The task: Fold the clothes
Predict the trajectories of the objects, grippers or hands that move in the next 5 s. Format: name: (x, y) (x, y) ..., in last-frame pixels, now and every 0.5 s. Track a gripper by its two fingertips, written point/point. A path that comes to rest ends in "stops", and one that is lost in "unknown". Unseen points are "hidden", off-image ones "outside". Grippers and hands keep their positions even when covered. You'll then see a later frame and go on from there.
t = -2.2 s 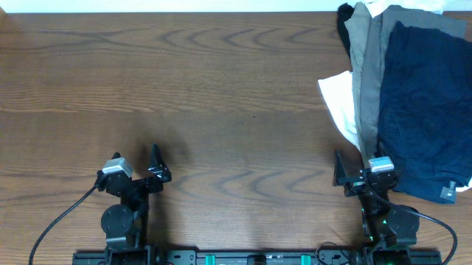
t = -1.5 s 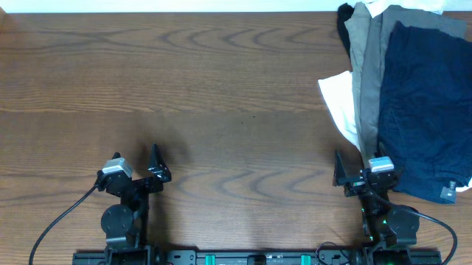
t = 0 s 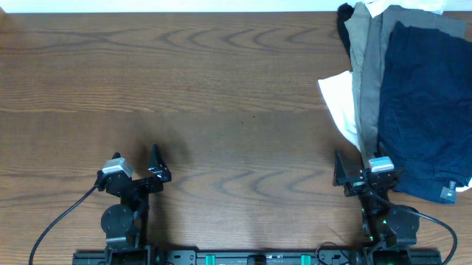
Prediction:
robot's left gripper: (122, 147)/(159, 143) (122, 147)/(159, 143) (121, 147)/(159, 143) (121, 147)/(159, 143) (119, 142)/(158, 137) (114, 129)/(155, 124) (119, 134)/(161, 131) (124, 134)/(166, 135) (120, 124)/(164, 126) (113, 104)/(160, 108) (140, 88)/(183, 106)
robot's right gripper: (337, 151)/(378, 143) (338, 151)/(379, 143) (339, 148)/(381, 141) (339, 148)/(381, 141) (339, 149)/(380, 141) (346, 148)/(389, 141) (352, 131)/(398, 124) (355, 126)/(400, 123) (347, 116)/(388, 117) (342, 108)/(380, 110) (345, 107)/(384, 107)

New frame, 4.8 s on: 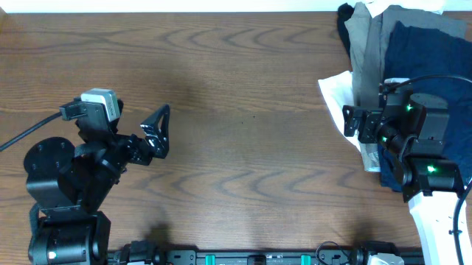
navy blue shorts: (429, 110) (429, 110) (429, 110) (429, 110) (429, 110) (429, 110) (424, 109) (423, 109) (423, 109) (423, 109) (412, 103)
robot's left gripper: (127, 91)/(172, 101) (150, 89)/(191, 112) (179, 72)/(216, 91) (196, 77)/(237, 92) (209, 85)/(250, 99) (210, 90)/(249, 104) (209, 90)/(248, 104) (208, 93)/(247, 107) stops
robot's right gripper: (345, 107)/(383, 107) (355, 106)/(393, 110) (394, 111)/(419, 124) (385, 115)/(408, 125) (379, 113)/(396, 119) (391, 115)/(391, 115) (364, 71)/(364, 71) (307, 55)/(309, 55) (358, 82)/(392, 90) (365, 102)/(392, 108) (387, 108)/(388, 108)

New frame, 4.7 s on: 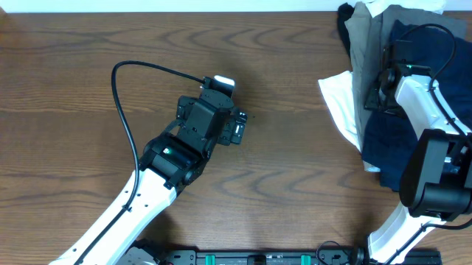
navy blue shorts: (423, 109) (402, 99) (358, 82) (314, 82) (282, 88) (275, 90) (274, 90) (274, 90) (272, 95) (263, 112) (262, 114)
robot's left gripper: (208, 93)/(247, 107) (208, 93)/(247, 107) (201, 88)/(243, 102) (199, 95)/(240, 109) (198, 95)/(240, 110) (198, 96)/(239, 111) (198, 97)/(239, 112) stops
robot's right gripper: (375, 105)/(398, 110) (382, 107)/(382, 107) (305, 34)/(305, 34) (224, 64)/(224, 64) (196, 85)/(196, 85) (212, 97)/(243, 92) (254, 113)/(283, 109) (252, 129)/(273, 123) (266, 151)/(289, 142) (263, 182)/(288, 172) (275, 133)/(306, 131)

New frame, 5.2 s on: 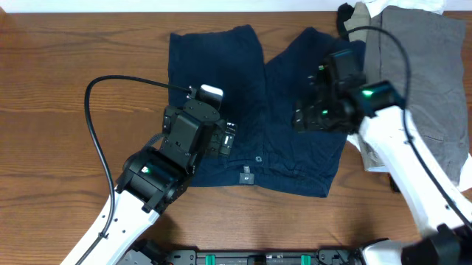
navy blue shorts: (262, 114) (262, 114) (262, 114) (262, 114) (262, 114) (257, 110) (251, 104) (238, 97) stops
robot's left gripper: (196, 102)/(237, 117) (195, 106)/(236, 118) (171, 129)/(210, 128) (167, 107)/(201, 106) (189, 83)/(218, 94) (192, 90)/(219, 103) (183, 116)/(213, 121) (189, 149)/(219, 146) (195, 149)/(225, 147) (145, 112)/(179, 106) (126, 104)/(157, 98)
robot's right gripper: (293, 121)/(325, 122) (310, 121)/(348, 120) (283, 130)/(319, 123) (273, 127)/(306, 121) (271, 139)/(303, 136) (276, 146)/(306, 146) (282, 111)/(309, 114) (266, 73)/(293, 74) (271, 75)/(300, 76) (275, 100)/(310, 100) (255, 154)/(284, 148)

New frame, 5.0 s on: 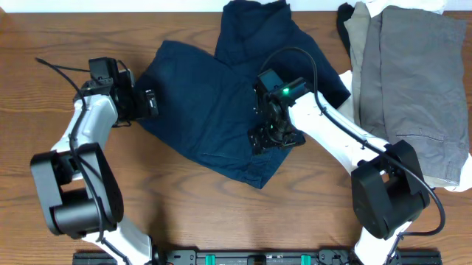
navy blue shorts: (237, 96) (237, 96) (237, 96) (237, 96) (237, 97) (240, 103) (243, 107) (244, 107) (246, 105) (253, 106) (253, 117)
robot's left gripper: (126, 104)/(157, 98) (122, 97)/(154, 97) (126, 97)/(149, 97) (130, 97)/(145, 97) (137, 99)/(138, 99) (144, 134)/(144, 134) (149, 138)/(150, 138) (153, 132)/(153, 132) (158, 142)/(158, 142) (177, 172)/(177, 172) (173, 163)/(174, 163)
robot's right gripper: (255, 154)/(284, 148) (247, 174)/(274, 167) (254, 180)/(275, 177) (246, 181)/(264, 175) (268, 181)/(268, 181) (272, 170)/(277, 170) (275, 177)/(294, 178) (277, 191)/(286, 192) (296, 173)/(296, 173) (324, 169)/(324, 169) (330, 174)/(338, 175)

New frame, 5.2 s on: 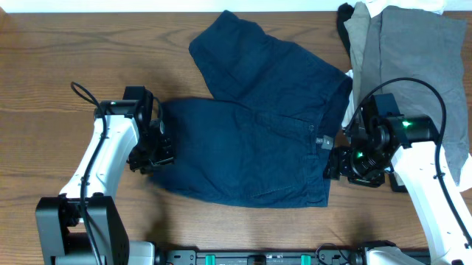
navy blue shorts: (252, 121) (251, 121) (251, 121) (251, 121) (251, 121) (251, 121) (251, 121) (250, 121) (248, 129) (244, 144) (243, 147)
robot's left gripper: (166, 162)/(178, 158) (160, 109)/(184, 106) (174, 61)/(198, 63) (185, 49)/(203, 47) (188, 49)/(204, 45) (184, 44)/(201, 41) (192, 50)/(209, 47) (201, 49)/(204, 49) (184, 66)/(184, 65) (169, 101)/(169, 101) (169, 102)/(169, 101)
robot's right gripper: (325, 175)/(349, 181) (311, 123)/(334, 124) (305, 122)/(327, 123) (302, 124)/(325, 124) (302, 124)/(325, 125) (302, 124)/(325, 125) (302, 124)/(325, 124) (302, 123)/(324, 123) (301, 121)/(324, 121) (298, 106)/(320, 105) (303, 83)/(322, 86)

